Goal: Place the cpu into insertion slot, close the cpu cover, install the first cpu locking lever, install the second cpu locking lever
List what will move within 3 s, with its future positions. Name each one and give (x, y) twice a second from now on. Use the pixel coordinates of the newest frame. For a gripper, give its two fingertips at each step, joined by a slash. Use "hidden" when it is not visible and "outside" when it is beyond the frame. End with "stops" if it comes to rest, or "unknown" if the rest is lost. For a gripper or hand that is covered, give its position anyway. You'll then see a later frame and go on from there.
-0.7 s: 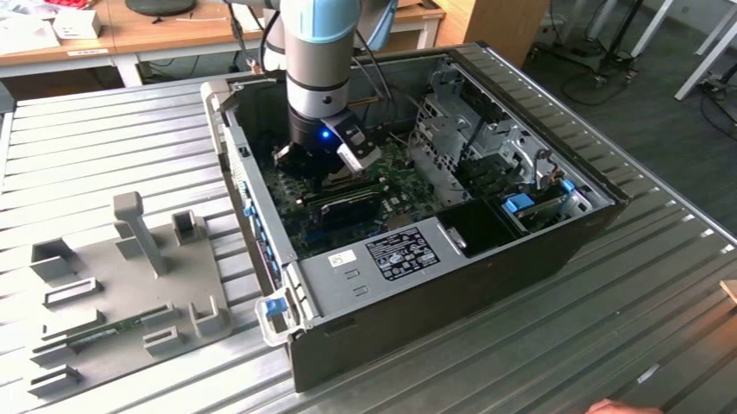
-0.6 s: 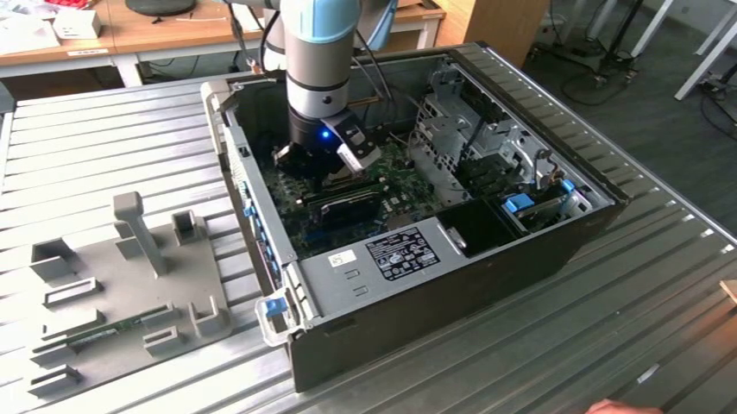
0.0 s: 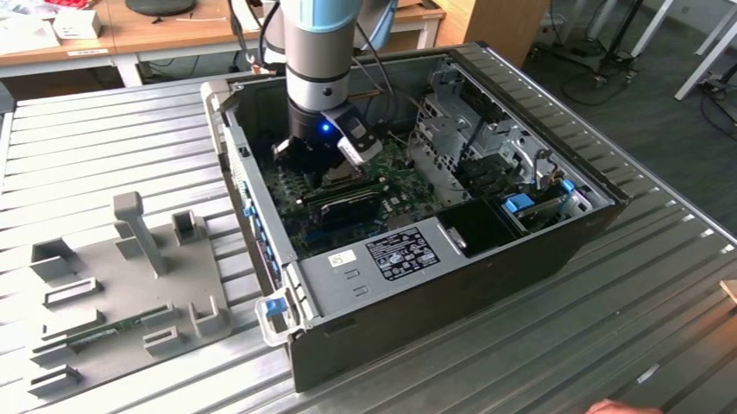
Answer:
gripper: (318, 182)/(318, 182) (318, 181)/(318, 181) (321, 181)/(321, 181) (330, 178)/(330, 178) (340, 175)/(340, 175) (343, 173)/(343, 173) (340, 169)/(340, 169)

